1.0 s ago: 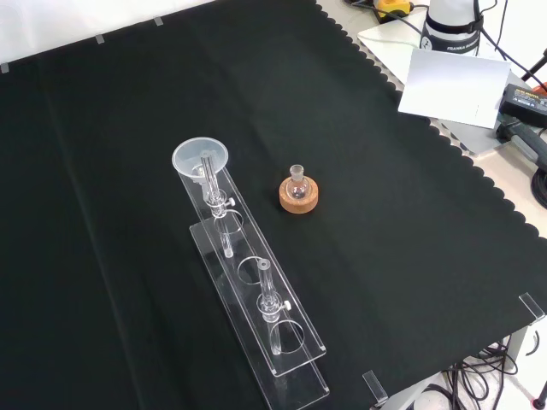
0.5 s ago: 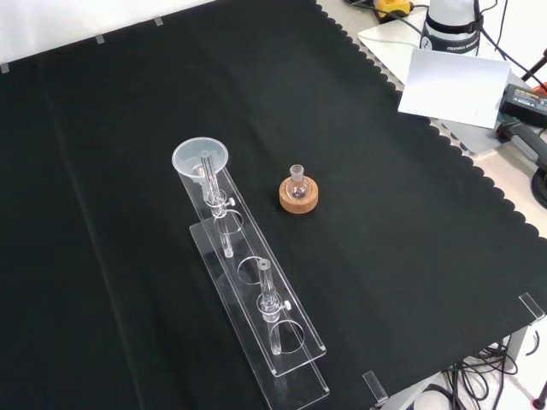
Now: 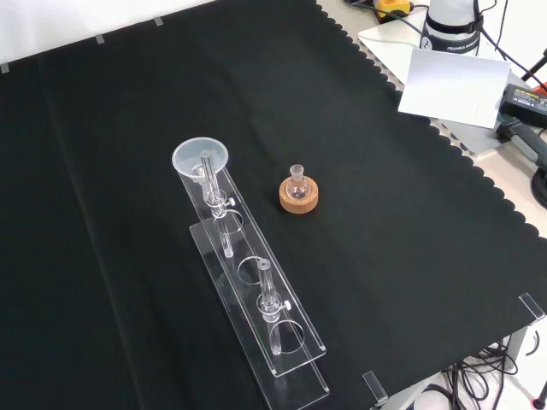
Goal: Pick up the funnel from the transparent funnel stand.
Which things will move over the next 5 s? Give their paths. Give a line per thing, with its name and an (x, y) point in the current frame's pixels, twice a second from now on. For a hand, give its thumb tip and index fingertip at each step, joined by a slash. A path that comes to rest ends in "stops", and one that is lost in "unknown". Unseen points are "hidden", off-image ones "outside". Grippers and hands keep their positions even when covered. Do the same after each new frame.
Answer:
five-fingered robot hand: outside outside outside (226, 40)/(163, 35) (235, 78)/(163, 74) (244, 115)/(163, 113) (258, 151)/(171, 158) (257, 162)/(170, 173) (249, 167)/(164, 178) (238, 169)/(160, 180) (232, 172)/(160, 183)

